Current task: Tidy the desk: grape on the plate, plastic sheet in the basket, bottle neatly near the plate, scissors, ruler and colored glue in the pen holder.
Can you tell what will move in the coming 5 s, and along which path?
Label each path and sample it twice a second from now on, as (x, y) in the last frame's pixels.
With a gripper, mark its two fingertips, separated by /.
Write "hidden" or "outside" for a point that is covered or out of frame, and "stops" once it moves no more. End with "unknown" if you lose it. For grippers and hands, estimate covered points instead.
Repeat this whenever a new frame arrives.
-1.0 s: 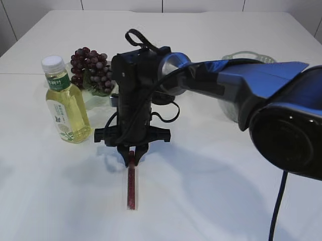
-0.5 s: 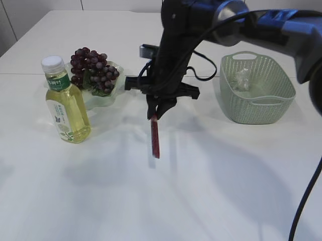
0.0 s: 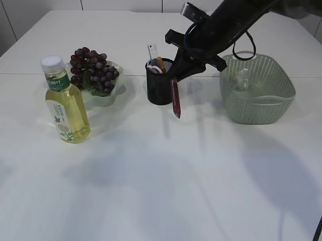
red glitter glue tube: (176, 97) (173, 77) (169, 56) (167, 42) (168, 55) (168, 69) (168, 73) stops
robot's right gripper: (170, 79)/(174, 81) (167, 38)/(171, 39) (164, 19)/(167, 19) (163, 24)/(167, 24) (158, 29)/(169, 26) (195, 41)/(208, 40) (250, 35)/(268, 33) (308, 52)/outside outside outside outside

